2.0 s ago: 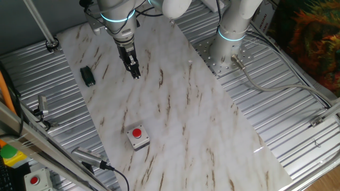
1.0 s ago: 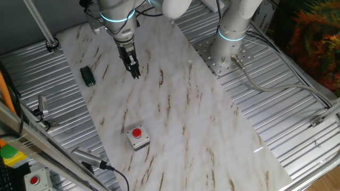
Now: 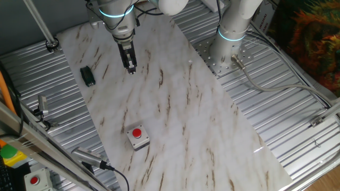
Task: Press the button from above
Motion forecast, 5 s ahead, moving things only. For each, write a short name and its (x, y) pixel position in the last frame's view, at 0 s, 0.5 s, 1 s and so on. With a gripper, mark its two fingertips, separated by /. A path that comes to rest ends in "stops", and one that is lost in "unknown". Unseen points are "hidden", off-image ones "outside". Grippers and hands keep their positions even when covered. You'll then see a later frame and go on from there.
gripper: (133, 76)/(130, 67) (132, 72)/(132, 72) (131, 72)/(131, 72) (127, 77)/(127, 77) (121, 90)/(121, 90) (125, 104)/(125, 104) (121, 118)/(121, 118) (122, 122)/(122, 122) (120, 128)/(120, 128) stops

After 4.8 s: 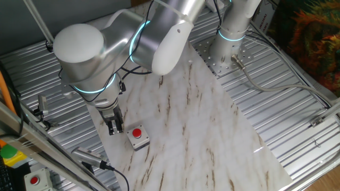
gripper: (120, 128)/(120, 128) (120, 128)/(120, 128) (120, 128)/(120, 128) (119, 128)/(119, 128) (119, 128)/(119, 128) (120, 127)/(120, 127) (119, 129)/(119, 129) (123, 132)/(123, 132) (129, 131)/(129, 131) (134, 131)/(134, 131) (136, 130)/(136, 130)

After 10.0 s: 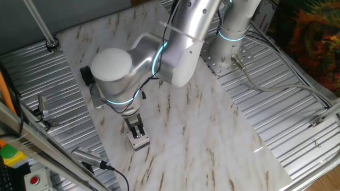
gripper: (139, 133)/(139, 133) (139, 133)/(139, 133) (139, 133)/(139, 133) (139, 133)/(139, 133) (138, 133)/(138, 133) (138, 131)/(138, 131) (137, 128)/(137, 128) (138, 121)/(138, 121) (138, 114)/(138, 114) (138, 112)/(138, 112) (139, 104)/(139, 104)

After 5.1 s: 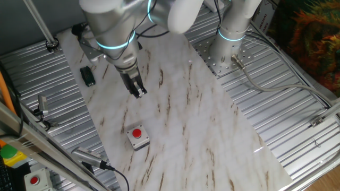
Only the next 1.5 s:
gripper: (139, 97)/(139, 97) (137, 89)/(137, 89) stops

